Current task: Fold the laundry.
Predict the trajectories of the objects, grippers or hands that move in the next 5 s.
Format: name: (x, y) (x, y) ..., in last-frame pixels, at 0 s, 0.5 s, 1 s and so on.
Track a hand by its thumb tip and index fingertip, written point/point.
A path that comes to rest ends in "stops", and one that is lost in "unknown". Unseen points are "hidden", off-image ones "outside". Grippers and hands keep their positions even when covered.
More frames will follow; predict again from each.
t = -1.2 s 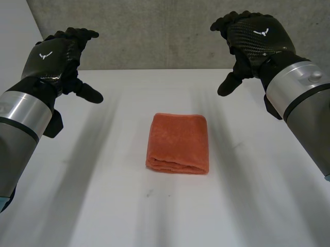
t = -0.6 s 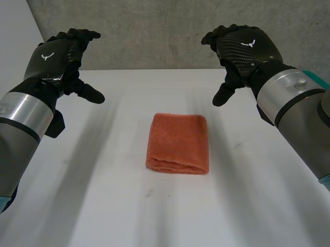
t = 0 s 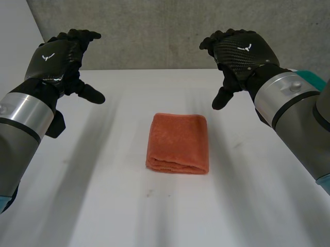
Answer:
left robot hand: (104, 100)/(100, 36) (104, 101)/(101, 37) (104, 102)/(101, 38) (105, 103)/(102, 40) stops
right robot hand: (214, 107)/(201, 47) (203, 135)/(190, 81) (191, 163)/(180, 115) (184, 180)/(173, 137) (183, 181)/(172, 139) (183, 178)/(172, 137) (182, 175)/(171, 135) (181, 175)/(171, 135) (181, 173)/(170, 134) (181, 166)/(170, 132) (181, 159)/(170, 130)

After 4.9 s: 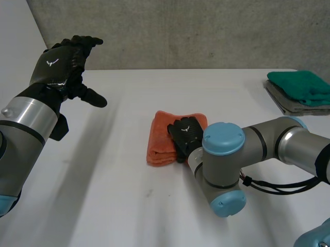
orange towel: (178, 138) (178, 134) (187, 132) (200, 128) (236, 104) (288, 55) (316, 71) (315, 60) (307, 77) (306, 81) (307, 81)
left robot hand: (105, 104)/(102, 42) (105, 103)/(102, 41) (105, 103)/(101, 40) (105, 103)/(101, 41) (104, 104)/(101, 43) (105, 105)/(101, 47) stops
right robot hand: (180, 161)/(170, 131) (183, 151)/(170, 126) (189, 148)/(175, 124) (202, 141)/(186, 118) (243, 113)/(227, 91) (293, 69)/(277, 45) (326, 86)/(312, 61) (326, 78)/(314, 49) (326, 93)/(311, 65) (311, 97)/(307, 62) (326, 102)/(318, 65)

